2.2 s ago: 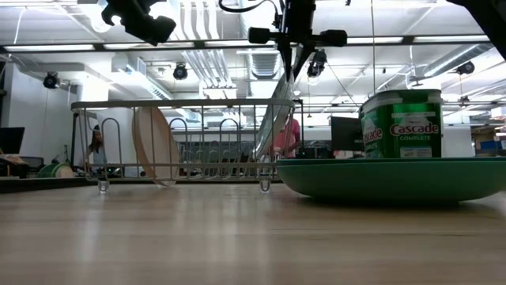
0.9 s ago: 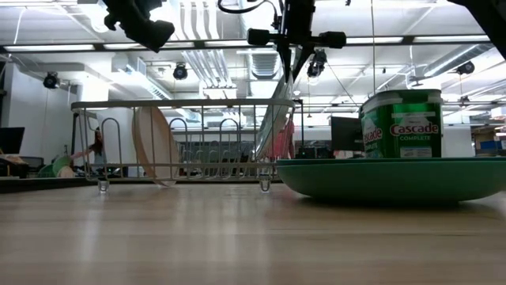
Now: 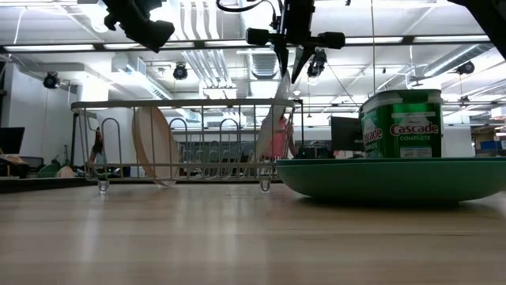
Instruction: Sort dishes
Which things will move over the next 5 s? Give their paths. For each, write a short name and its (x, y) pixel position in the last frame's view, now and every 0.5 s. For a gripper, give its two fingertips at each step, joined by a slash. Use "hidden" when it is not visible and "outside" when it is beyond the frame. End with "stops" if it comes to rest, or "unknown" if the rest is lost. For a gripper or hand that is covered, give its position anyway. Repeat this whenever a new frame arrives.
white plate: (270, 124) (266, 127) (265, 132) (264, 133) stops
robot's left gripper: (157, 51)/(157, 51) (157, 51)/(157, 51) (157, 51)/(157, 51) (157, 51)/(157, 51) (155, 48)/(155, 48) (170, 1)/(170, 1) outside outside (187, 20)/(187, 20) (239, 88)/(239, 88) (290, 121)/(290, 121)
robot's right gripper: (284, 83)/(291, 84) (281, 83)/(293, 84) (281, 84)/(298, 85) (282, 82)/(300, 84) (297, 65)/(317, 68) (315, 42)/(331, 47) (372, 70)/(382, 75) (388, 124)/(388, 127) (411, 120)/(408, 124) (418, 111)/(418, 116) (418, 151)/(412, 150)

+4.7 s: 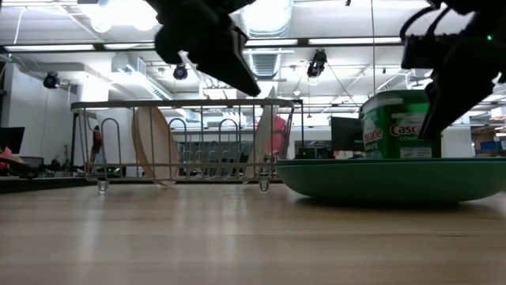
blue-rimmed patterned plate: hidden hidden hidden hidden (391, 159) (402, 139) (393, 101) (363, 43) (284, 14) (239, 17) (227, 32)
robot's left gripper: (259, 93)/(259, 93) (305, 129)/(305, 129) (310, 166)/(310, 166) (326, 175)/(326, 175) (328, 172)/(328, 172) (331, 113)/(331, 113) (308, 47)/(308, 47) (239, 3)/(239, 3) outside outside outside
robot's right gripper: (425, 137)/(421, 140) (417, 156)/(413, 155) (415, 166)/(413, 168) (416, 177)/(421, 183) (405, 162)/(405, 162) (408, 123)/(408, 124) (403, 81)/(403, 81) (382, 23)/(382, 23) outside outside (244, 5)/(244, 5)

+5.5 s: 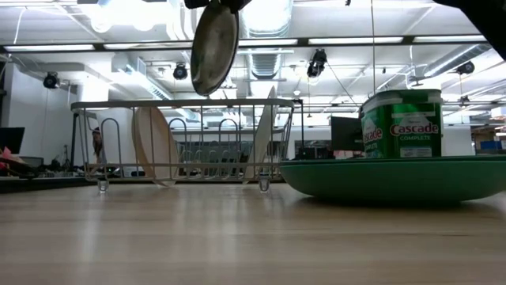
blue-rimmed patterned plate: (215, 48) (231, 61) (244, 71) (245, 80) (239, 91) (240, 100) (241, 106) (242, 109) (242, 113) (239, 115) (236, 117)
wire dish rack: (183, 143) (183, 143) (184, 143) (184, 143) (184, 143) (184, 143) (184, 143) (184, 143) (184, 143) (179, 142) (173, 141)
beige plate: (156, 145) (156, 145) (156, 145) (156, 145) (156, 145) (156, 145) (156, 145) (156, 145) (156, 145) (148, 144) (140, 143)
robot's right gripper: (237, 7)/(237, 7) (244, 6)/(244, 6) (271, 43)/(271, 43) (268, 48)/(268, 48) (261, 57)/(261, 57) (262, 67)/(262, 67) (264, 71)/(264, 71) (263, 77)/(263, 77) (261, 83)/(261, 83) (258, 85)/(258, 85) (255, 87)/(256, 87)

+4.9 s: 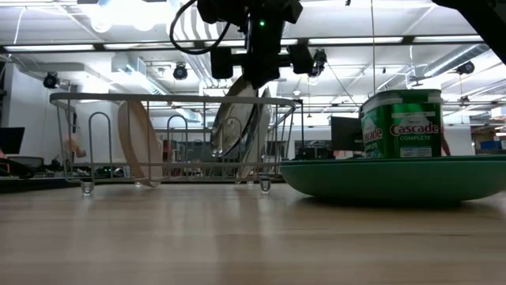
robot's right gripper: (255, 87)/(255, 87) (254, 87)/(257, 87) (254, 87)/(257, 87) (255, 87)/(258, 87) (255, 88)/(258, 87) (254, 88)/(258, 88) (251, 90)/(259, 90) (248, 90)/(261, 90) (247, 93)/(260, 90) (245, 95)/(260, 90) (243, 94)/(258, 87)

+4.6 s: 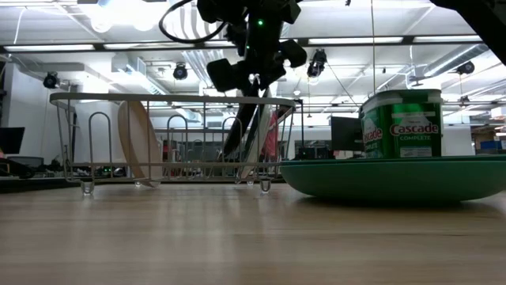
blue-rimmed patterned plate: (240, 120) (238, 121) (236, 122) (234, 123) (231, 125) (227, 128) (201, 133) (185, 138) stops
robot's right gripper: (245, 95)/(260, 90) (243, 93)/(258, 86) (240, 89)/(253, 82) (238, 89)/(251, 81) (234, 91)/(247, 83) (229, 95)/(244, 88) (227, 96)/(243, 91) (215, 85)/(230, 80) (174, 69)/(187, 68) (176, 89)/(190, 87) (182, 103)/(195, 100)

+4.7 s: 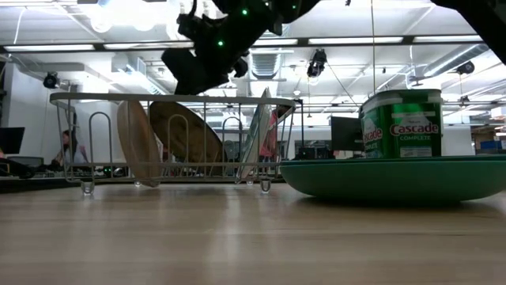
blue-rimmed patterned plate: (185, 138) (186, 137) (187, 136) (185, 126) (183, 116) (199, 92) (212, 77) (215, 86) (220, 98) (222, 106) (224, 109)
wire dish rack: (173, 141) (173, 141) (173, 141) (165, 140) (157, 139) (157, 139) (157, 139) (157, 139) (157, 139) (157, 139) (161, 138)
beige plate: (140, 143) (140, 143) (140, 143) (132, 142) (123, 141) stops
robot's right gripper: (178, 96)/(191, 93) (180, 116)/(193, 111) (188, 119)/(197, 114) (192, 101)/(193, 101) (197, 90)/(198, 90) (219, 60)/(220, 61) (233, 47)/(234, 47) (236, 59)/(236, 59) (241, 74)/(241, 74) (245, 83)/(245, 83) (245, 87)/(246, 87)

